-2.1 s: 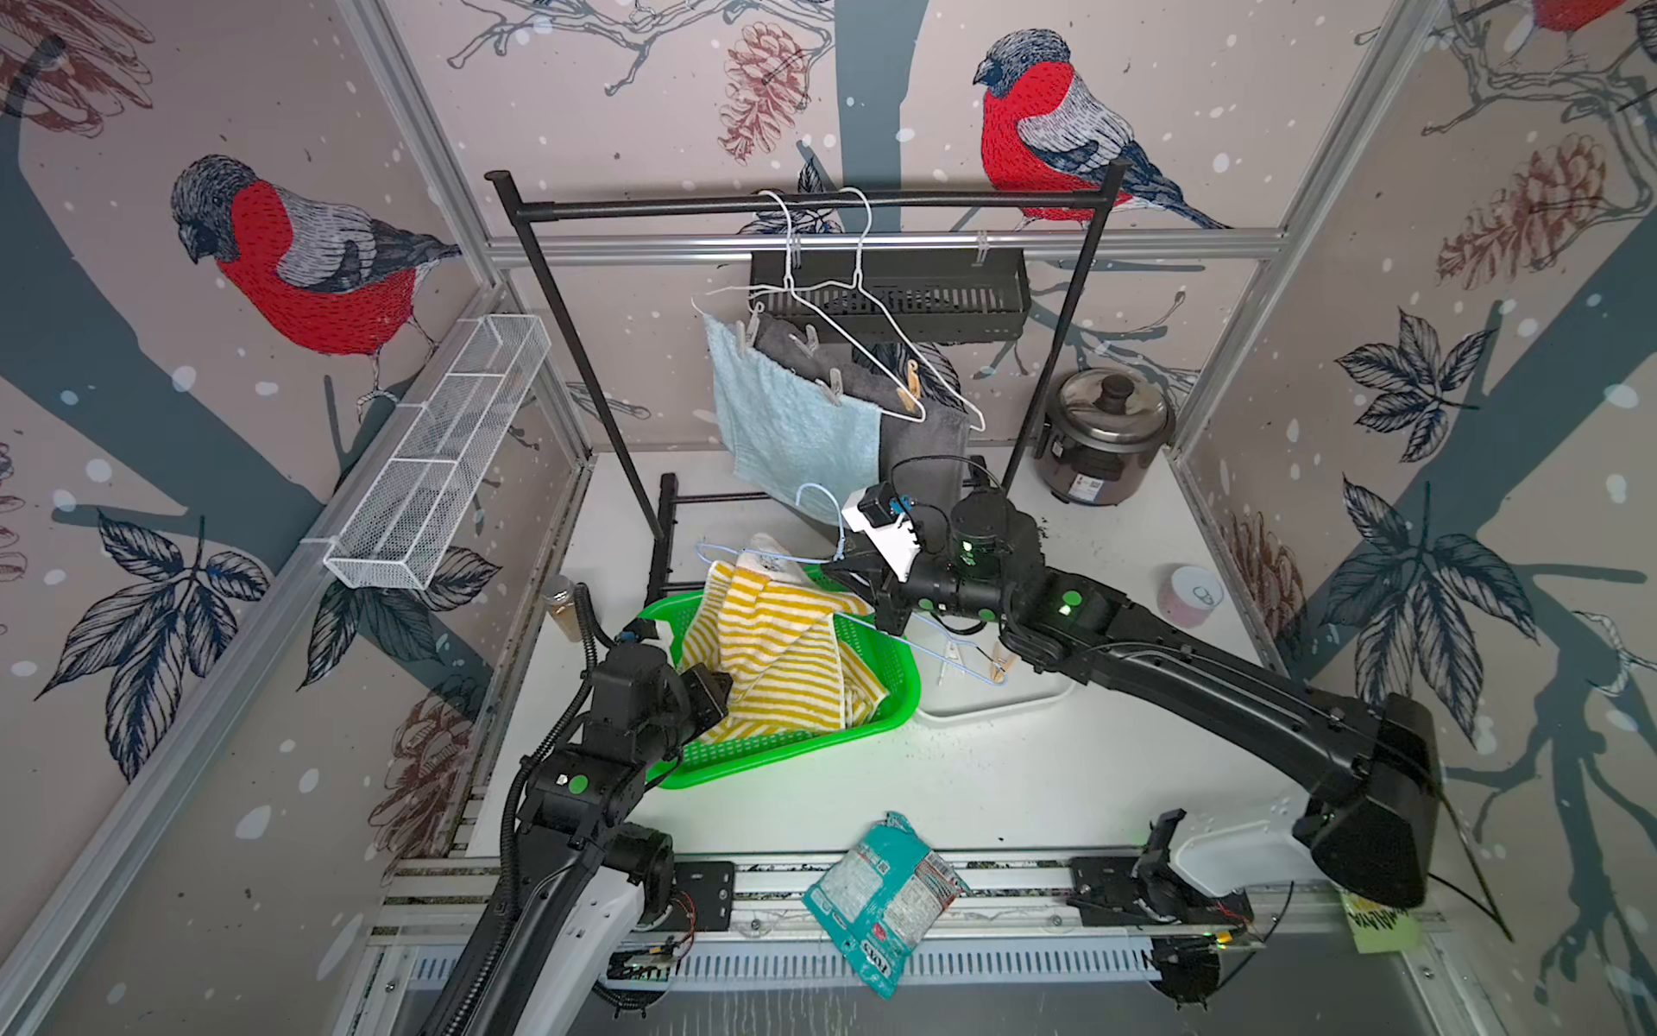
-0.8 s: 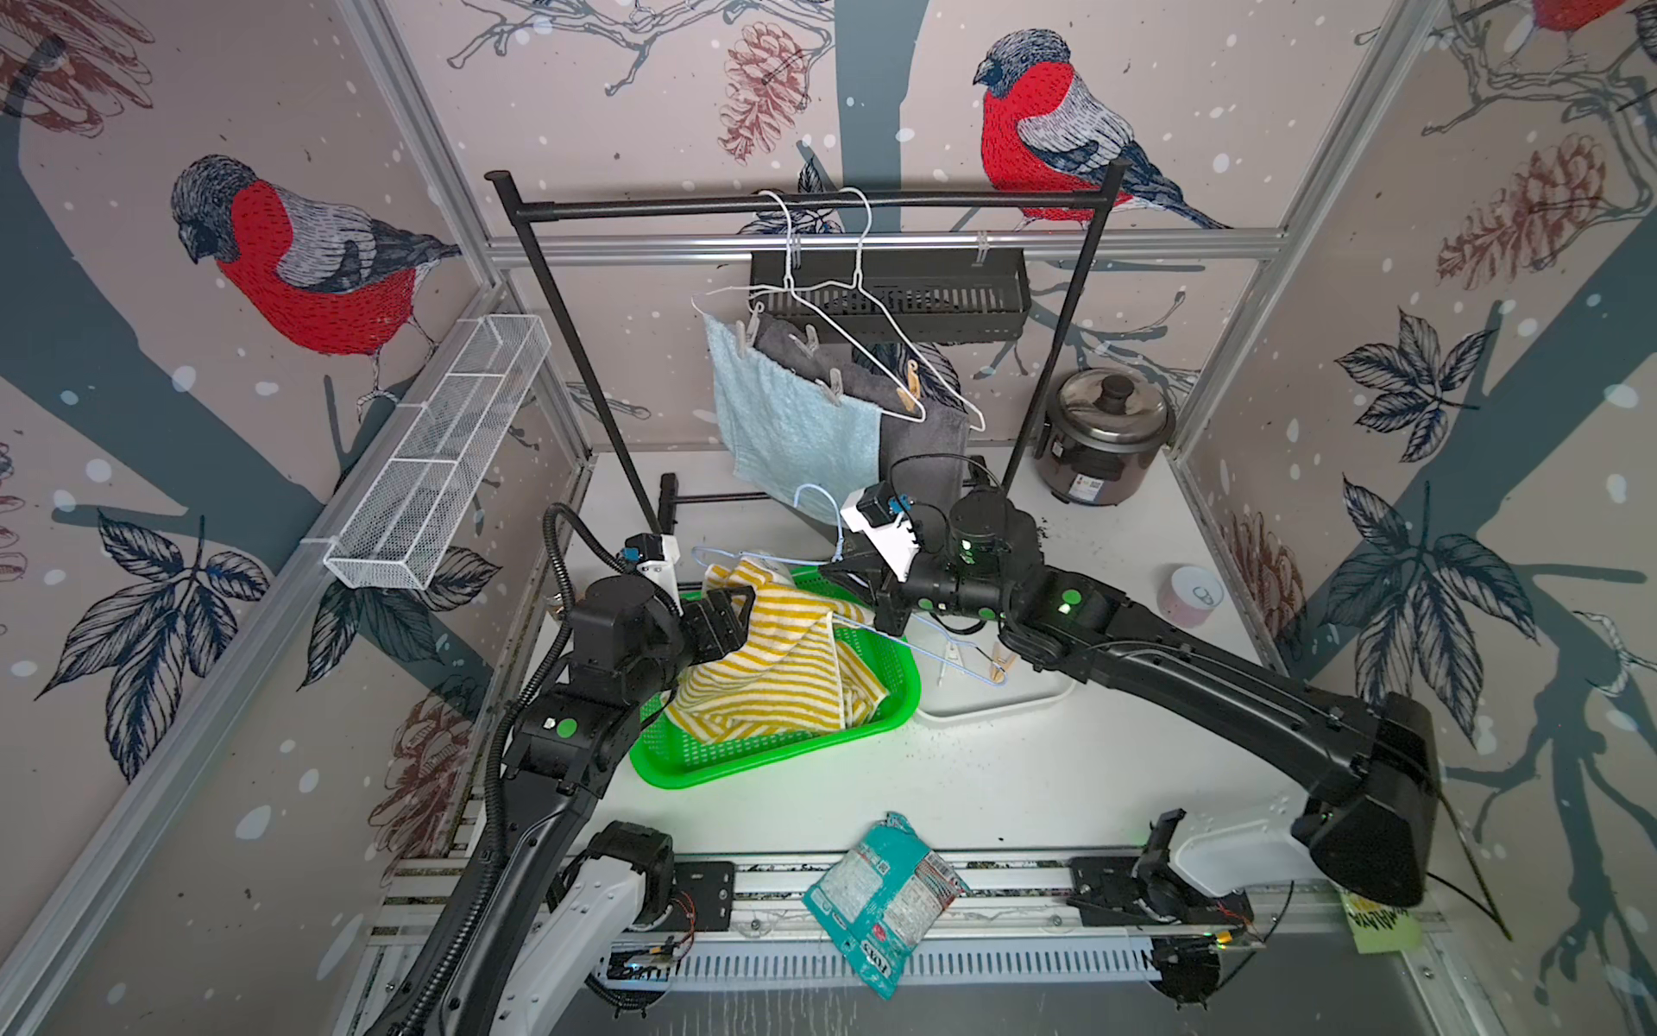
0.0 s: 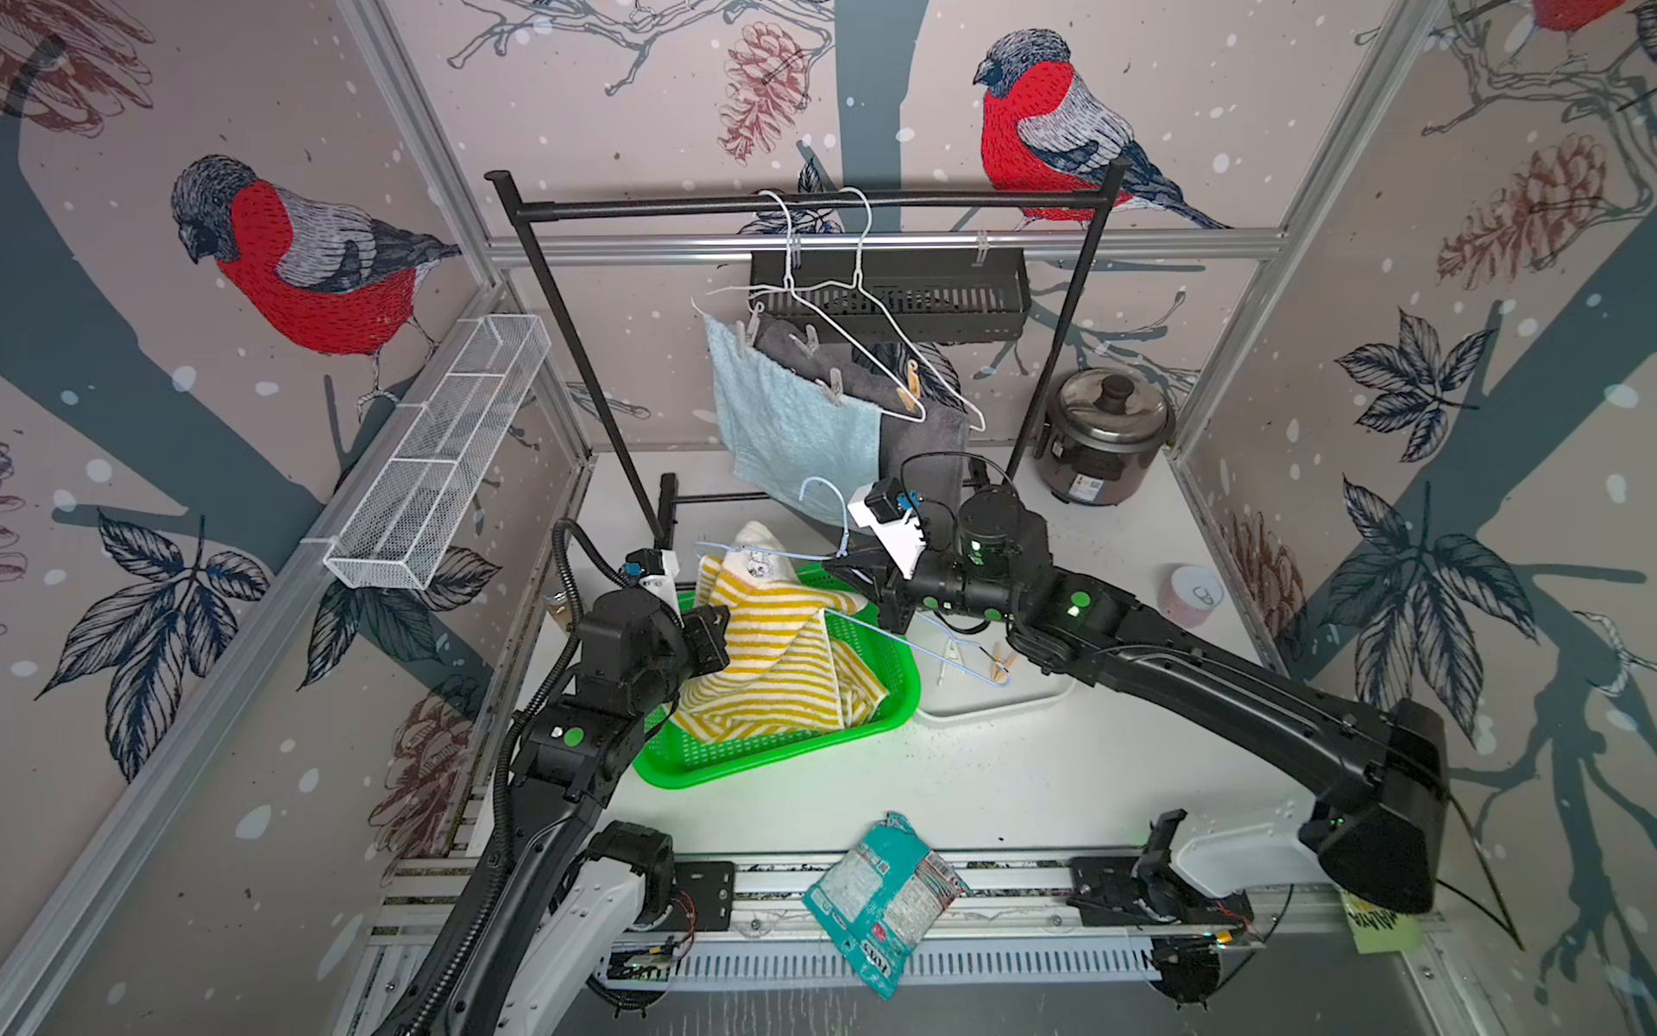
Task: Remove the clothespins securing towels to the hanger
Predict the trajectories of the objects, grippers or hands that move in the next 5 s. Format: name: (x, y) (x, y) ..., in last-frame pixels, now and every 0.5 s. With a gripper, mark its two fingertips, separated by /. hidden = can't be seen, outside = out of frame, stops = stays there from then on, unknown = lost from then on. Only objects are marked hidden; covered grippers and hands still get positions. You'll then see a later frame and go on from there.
yellow striped towel: (774, 645) (774, 645) (775, 679) stops
light blue wire hanger: (826, 570) (852, 538) (862, 525) (862, 523) (862, 524) (860, 523) (836, 501) (779, 457) (753, 421) stops
robot's left gripper: (722, 612)/(725, 611) (707, 644)/(710, 643) (714, 652)/(716, 651) (738, 658)/(740, 657) (751, 673)/(753, 672) (739, 660)/(760, 649) (669, 602)/(724, 586) (653, 613)/(712, 600) (672, 608)/(730, 600) (751, 525)/(786, 532) (780, 488)/(798, 493)
robot's right gripper: (827, 563)/(829, 559) (850, 529)/(853, 526) (867, 514)/(869, 511) (867, 514)/(870, 511) (866, 515)/(869, 512) (865, 521)/(868, 518) (842, 494)/(845, 492) (760, 413)/(763, 411) (728, 369)/(731, 367) (740, 369)/(743, 368) (739, 380)/(743, 379)

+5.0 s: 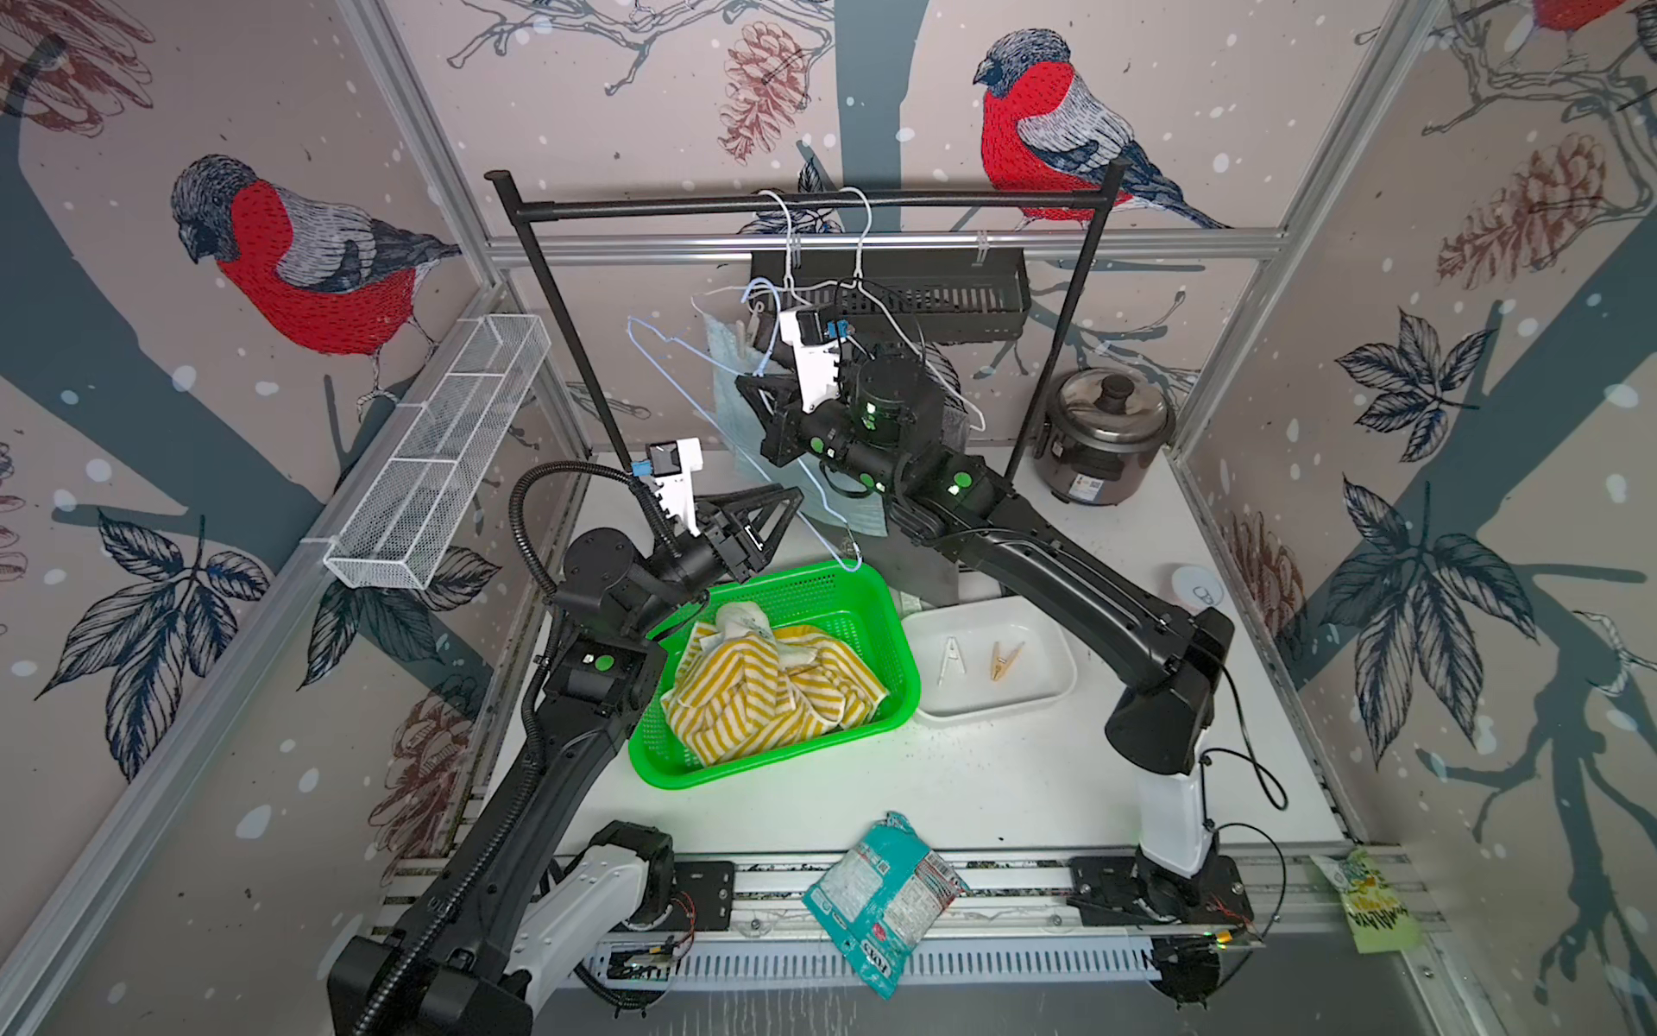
light blue wire hanger: (746, 417) (738, 422) (731, 421) (724, 409) (719, 377) (714, 346) (705, 320) (691, 318) (691, 330) stops
robot's left gripper: (781, 487)/(798, 492) (799, 486)/(811, 489) (807, 480)/(814, 481) (803, 480)/(805, 480) (799, 452)/(800, 452) (785, 387)/(785, 386) (774, 344)/(774, 342) (768, 354)/(765, 345) (758, 394)/(755, 374) (699, 451)/(729, 442) (684, 564)/(721, 560)
robot's right gripper: (738, 381)/(741, 380) (728, 386)/(732, 385) (722, 390)/(726, 388) (725, 389)/(741, 381) (798, 411)/(845, 388) (902, 420)/(963, 398) (936, 419)/(999, 402) (938, 419)/(999, 404) (934, 416)/(993, 397) (888, 413)/(934, 390) (853, 381)/(899, 364)

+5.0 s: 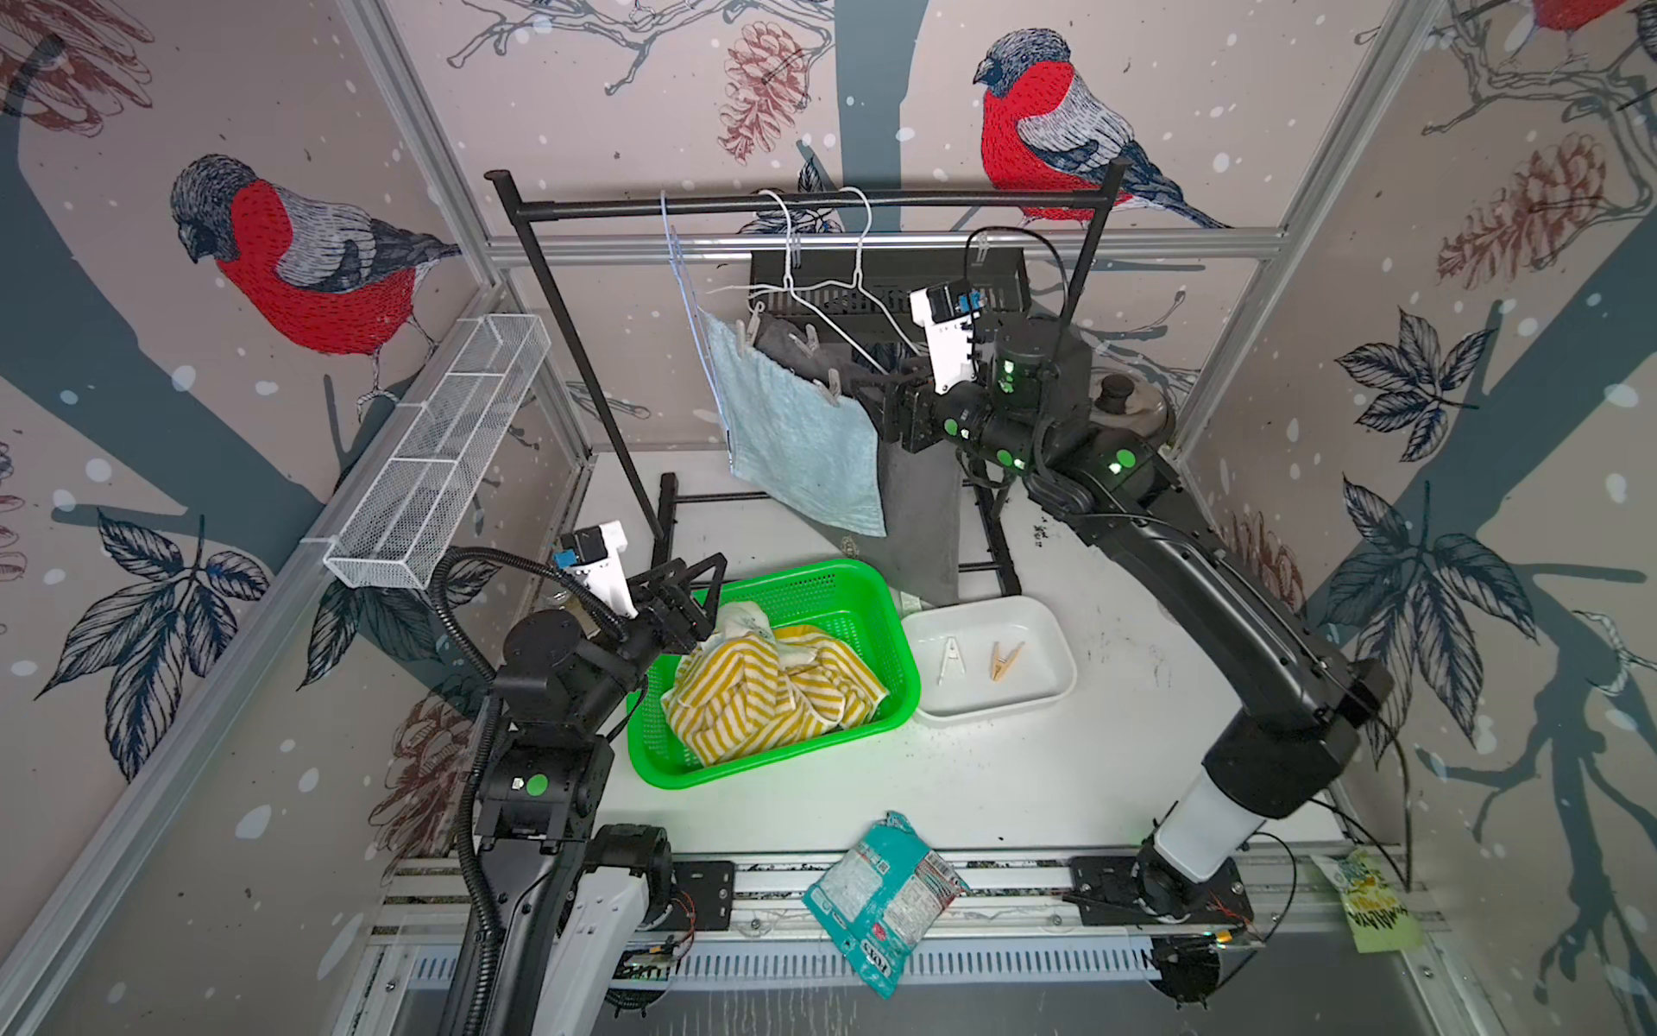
white wire hanger: (808, 321) (808, 321) (805, 321) (808, 306) (828, 287) (852, 369) (919, 395) (934, 437) (855, 480) (807, 519) (780, 555)
light blue towel: (795, 435) (795, 435) (792, 438) (800, 417) (821, 417) (858, 485) (912, 506) (923, 543) (863, 605) (824, 637) (800, 650)
gray clothespin: (836, 386) (836, 386) (828, 386) (836, 376) (870, 376) (899, 448) (970, 482) (994, 525) (942, 563) (894, 588) (848, 605)
whitish clothespin: (753, 326) (753, 326) (753, 324) (764, 308) (792, 300) (808, 375) (867, 393) (870, 433) (794, 505) hidden hidden
robot's left gripper: (683, 561)/(721, 557) (695, 574)/(729, 566) (698, 573)/(732, 565) (695, 563)/(731, 556) (689, 558)/(726, 552) (684, 557)/(722, 552) (673, 549)/(714, 544) (654, 547)/(699, 540) (584, 514)/(644, 509) (561, 482)/(630, 484) (647, 523)/(703, 540)
robot's right gripper: (853, 383)/(900, 366) (847, 367)/(888, 354) (845, 363)/(852, 360) (852, 353)/(854, 351) (886, 355)/(889, 353) (907, 434)/(910, 432) (1004, 445)/(1007, 443) (1051, 531)/(1053, 527) (988, 553)/(988, 549) (890, 551)/(890, 548) (856, 572)/(856, 569)

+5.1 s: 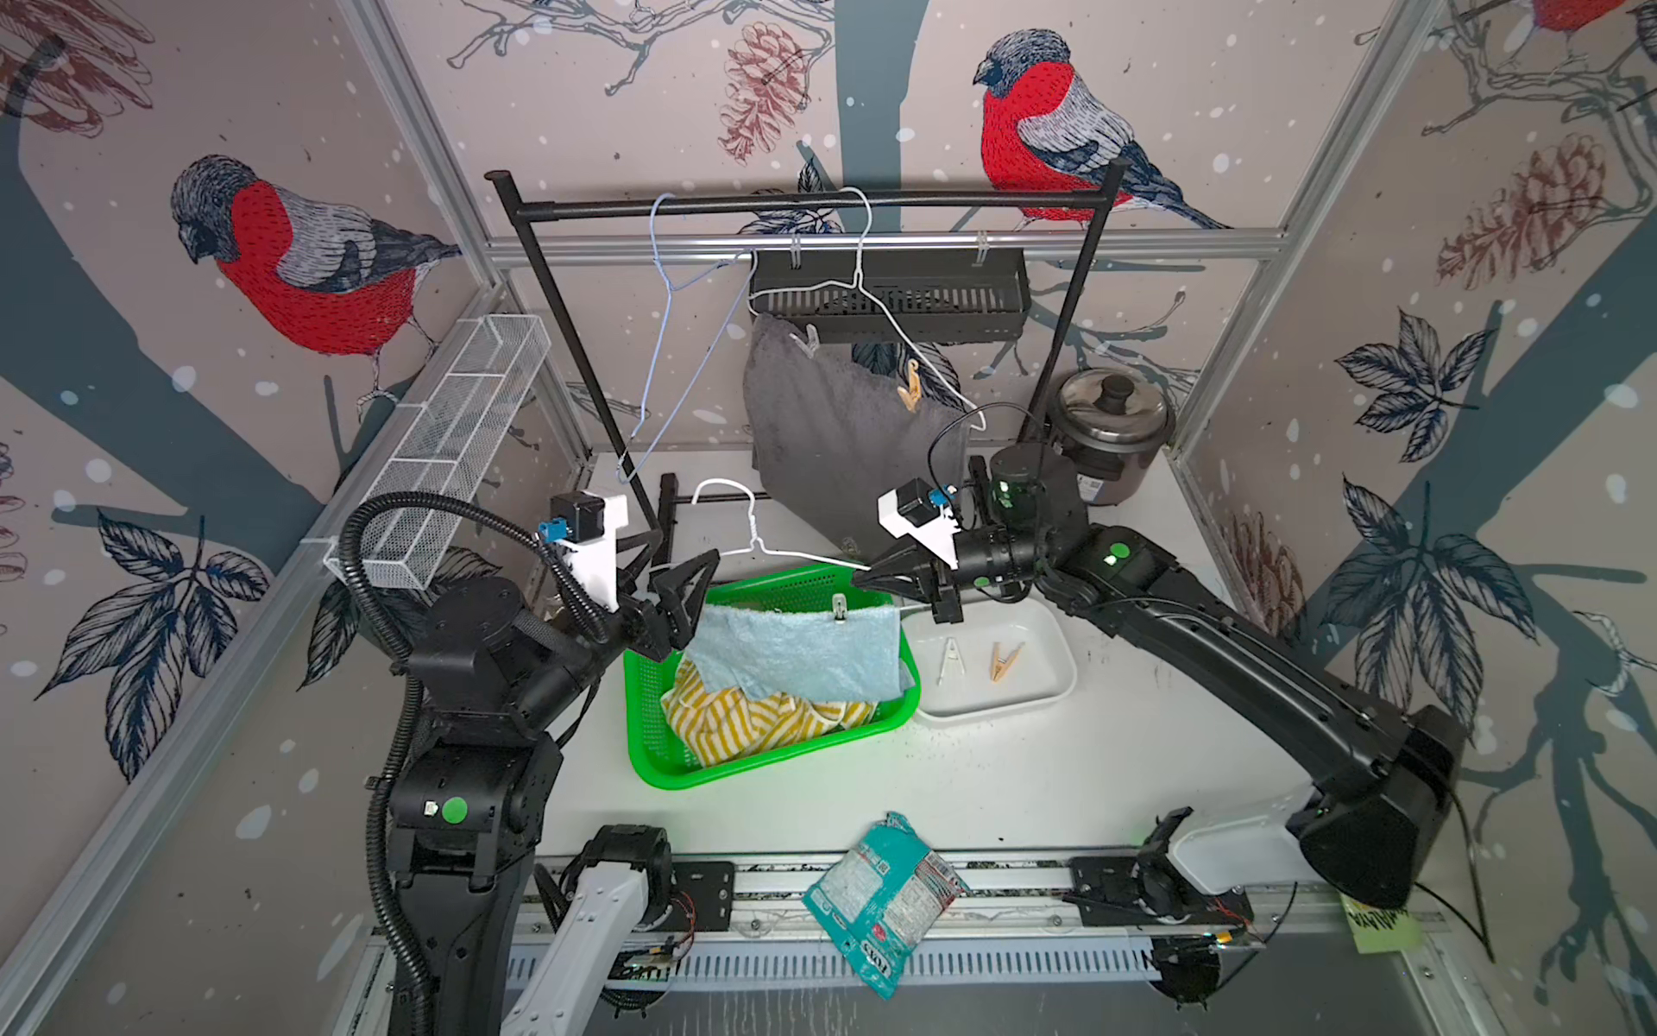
gray clothespin: (839, 609) (836, 607) (836, 601) (837, 618) (843, 638) (846, 644) (836, 630) stops
robot's left gripper: (663, 533)/(716, 552) (693, 561)/(741, 585) (690, 566)/(737, 598) (698, 565)/(733, 594) (722, 571)/(730, 580) (721, 579)/(723, 582) stops
robot's right gripper: (854, 581)/(854, 578) (853, 582)/(853, 579) (851, 585)/(850, 582) (850, 591)/(849, 589) (849, 590)/(848, 587) (845, 584)/(844, 581) (874, 594)/(875, 545) (883, 656)/(883, 575) (839, 647)/(831, 587) (826, 653)/(816, 603) (824, 647)/(816, 610)

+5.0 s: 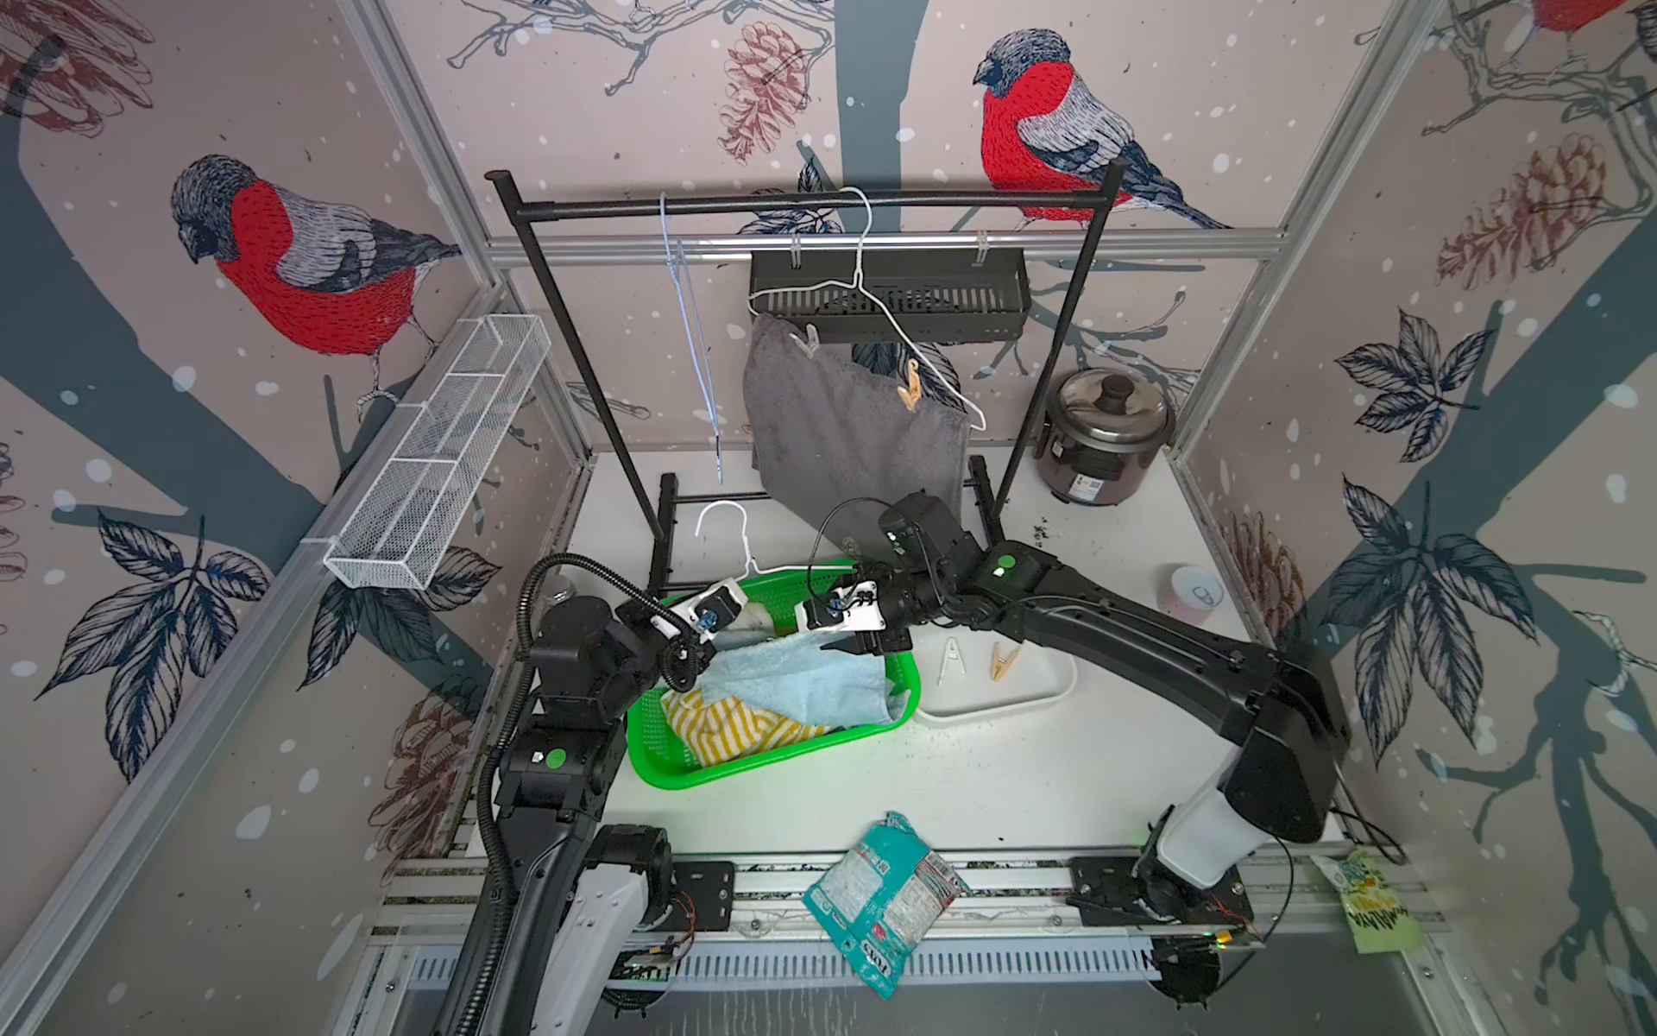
gray clothespin: (831, 624) (831, 624) (830, 623) (833, 616) (870, 614) (938, 610) (961, 636) (954, 657) stops
robot's right gripper: (824, 647)/(816, 610) (822, 641)/(817, 616) (817, 632)/(814, 621) (814, 618)/(813, 606) (845, 612)/(845, 598) (933, 587)/(937, 575) (962, 626)/(966, 617) (952, 651)/(956, 642) (944, 658)/(960, 627) (947, 620)/(965, 584) (901, 599)/(920, 534)

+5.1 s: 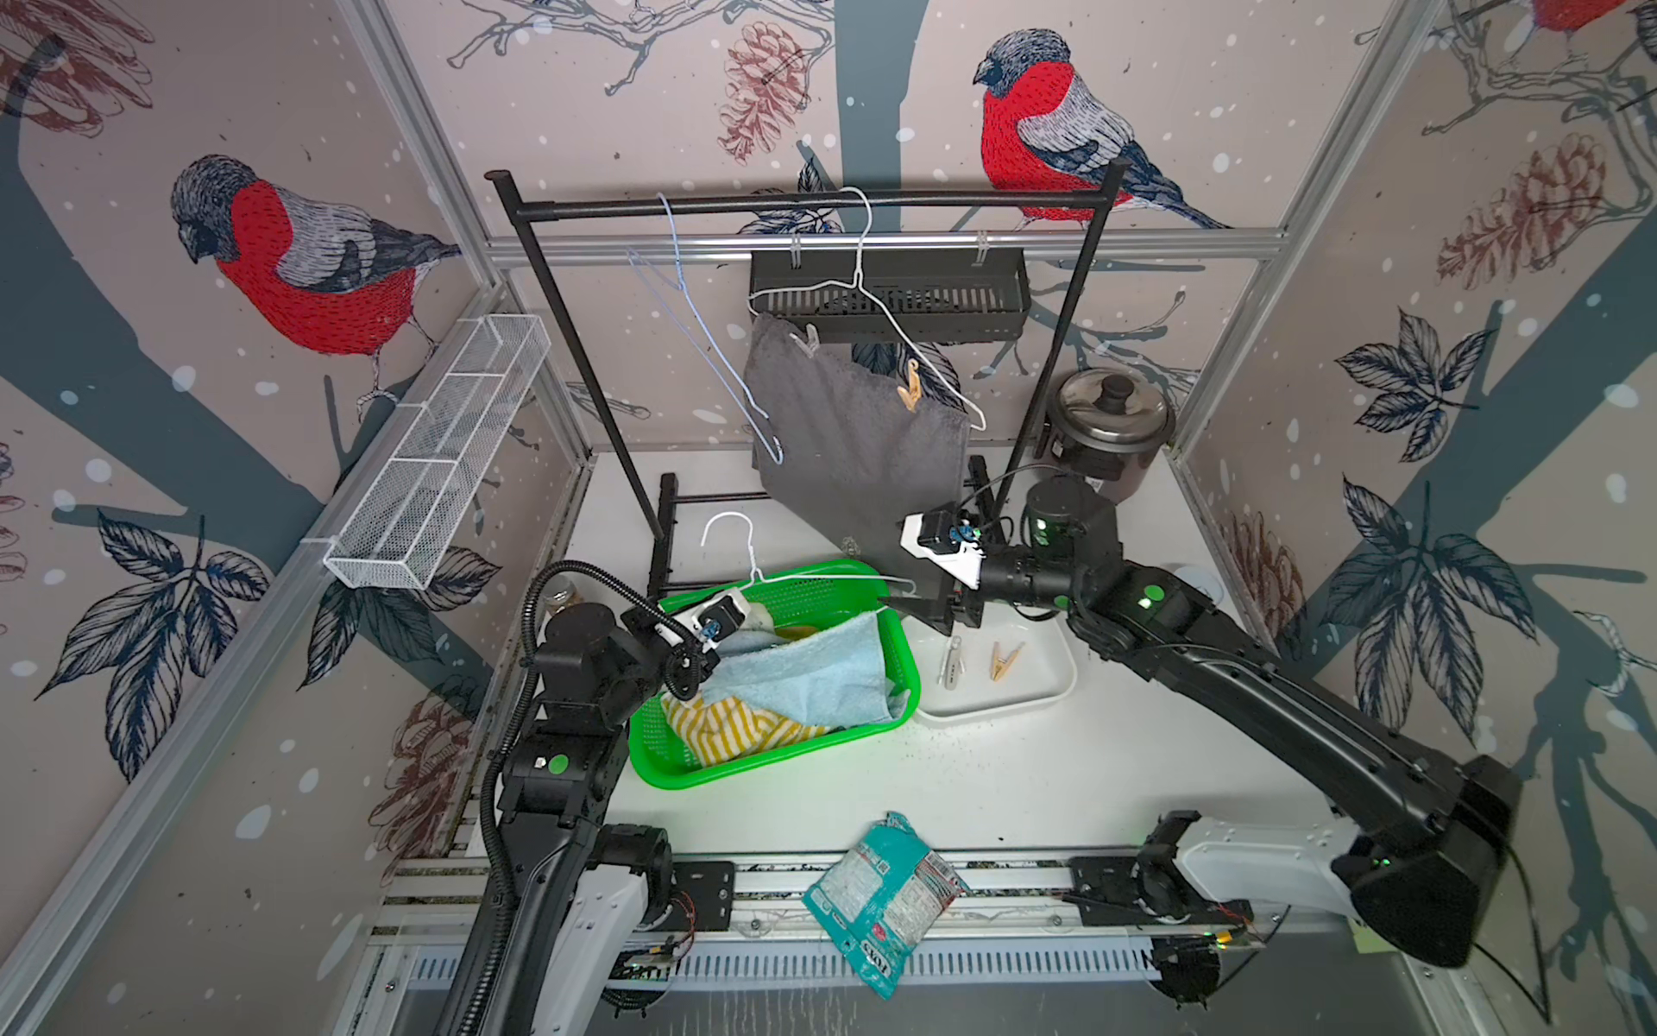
white wire hanger: (774, 593) (777, 596) (779, 598) (784, 603) (788, 594) (793, 584) (807, 578) (819, 579) (832, 577) (845, 571) (847, 575)
whitish clothespin: hidden hidden hidden hidden hidden (717, 596) (729, 588) (738, 590) (746, 584) stops
robot's left gripper: (722, 593)/(724, 595) (725, 594)/(727, 596) (728, 596)/(730, 600) (727, 594)/(732, 601) (687, 574)/(734, 612) (661, 609)/(706, 613) (707, 611)/(736, 602) (681, 562)/(713, 549) (675, 574)/(699, 548) (668, 524)/(714, 540) (721, 547)/(752, 591)
robot's right gripper: (881, 598)/(897, 529) (796, 608)/(802, 545) (762, 611)/(763, 572) (759, 597)/(759, 594) (765, 591)/(765, 588) (777, 573)/(777, 570) (788, 569)/(789, 566) (804, 571)/(804, 568) (809, 574)/(809, 571) (822, 559)/(823, 556) (832, 567)/(832, 564)

